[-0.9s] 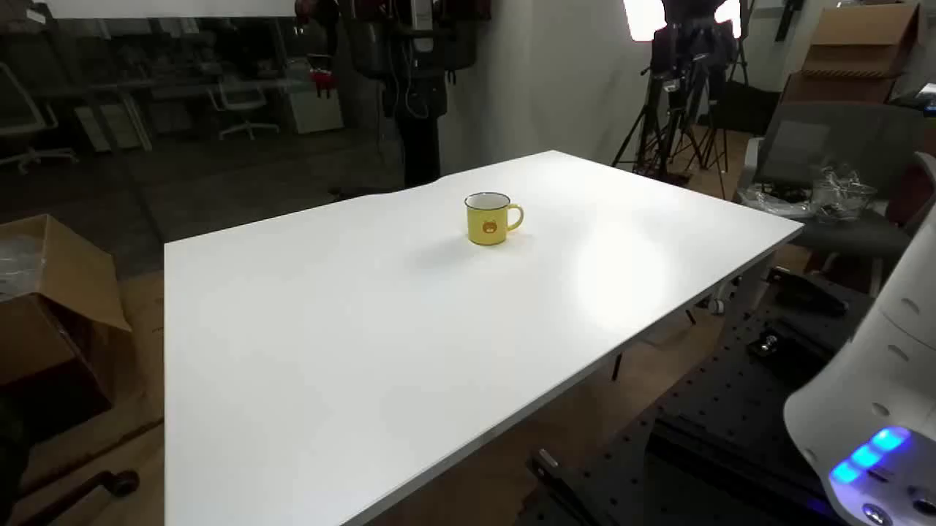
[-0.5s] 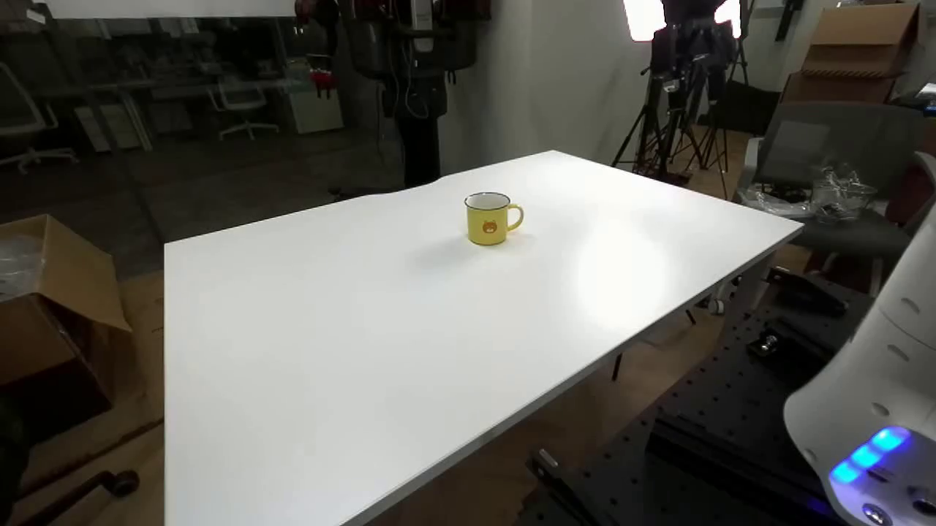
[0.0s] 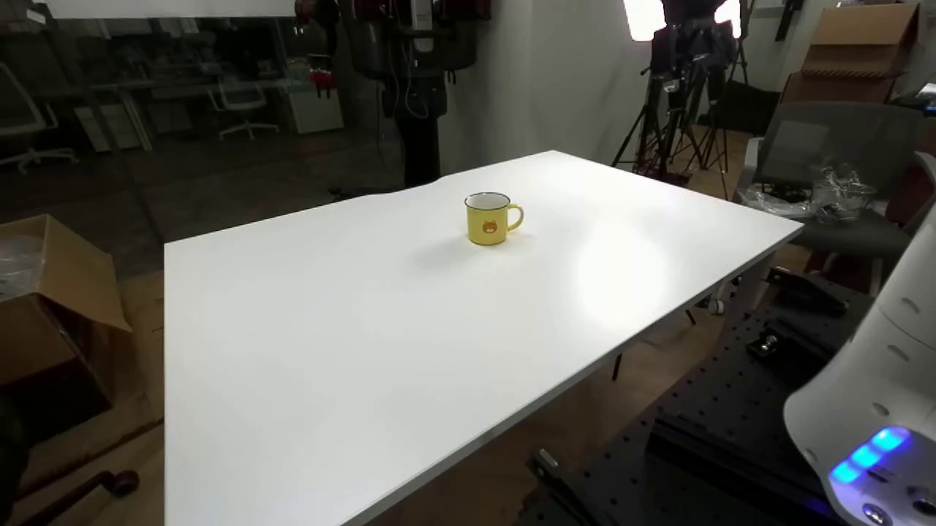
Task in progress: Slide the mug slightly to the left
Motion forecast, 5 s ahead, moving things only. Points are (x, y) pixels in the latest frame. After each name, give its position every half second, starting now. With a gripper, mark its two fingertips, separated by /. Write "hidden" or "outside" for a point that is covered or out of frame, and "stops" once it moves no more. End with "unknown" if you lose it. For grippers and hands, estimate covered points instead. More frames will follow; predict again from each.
gripper: (714, 99)/(678, 108) (714, 99)/(678, 108) (663, 90)/(629, 102) (623, 91)/(591, 105) (565, 111)/(535, 125) (537, 130)/(509, 145) (499, 156)/(476, 174) (477, 193)/(458, 212) (475, 199)/(459, 218) (480, 209)/(469, 222) (478, 215)/(475, 219)

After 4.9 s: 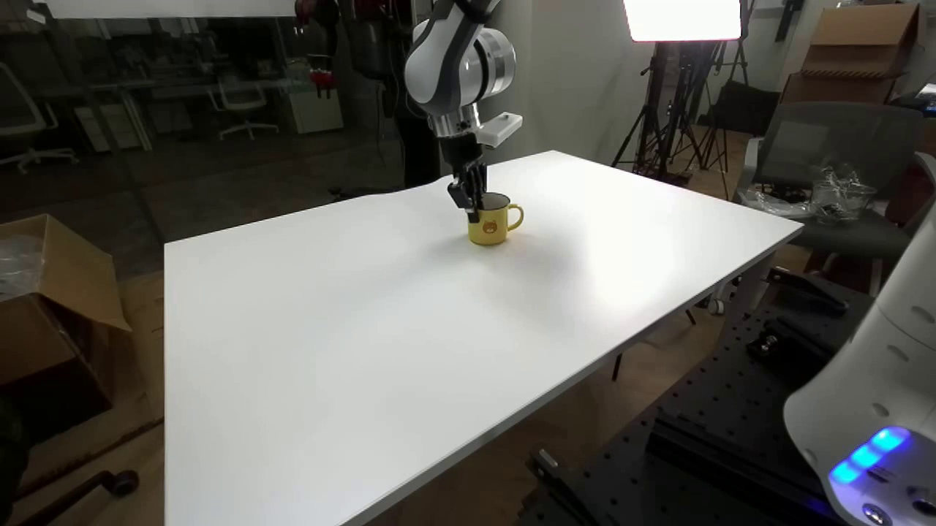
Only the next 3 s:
yellow mug: (490, 218) (484, 218) (461, 223) (433, 229) (422, 232) stops
gripper: (479, 214)/(474, 220) (475, 212)/(473, 214) (455, 217)/(454, 219) (426, 226)/(425, 228) (411, 230)/(411, 232) (412, 219)/(409, 233) (417, 180)/(409, 203)

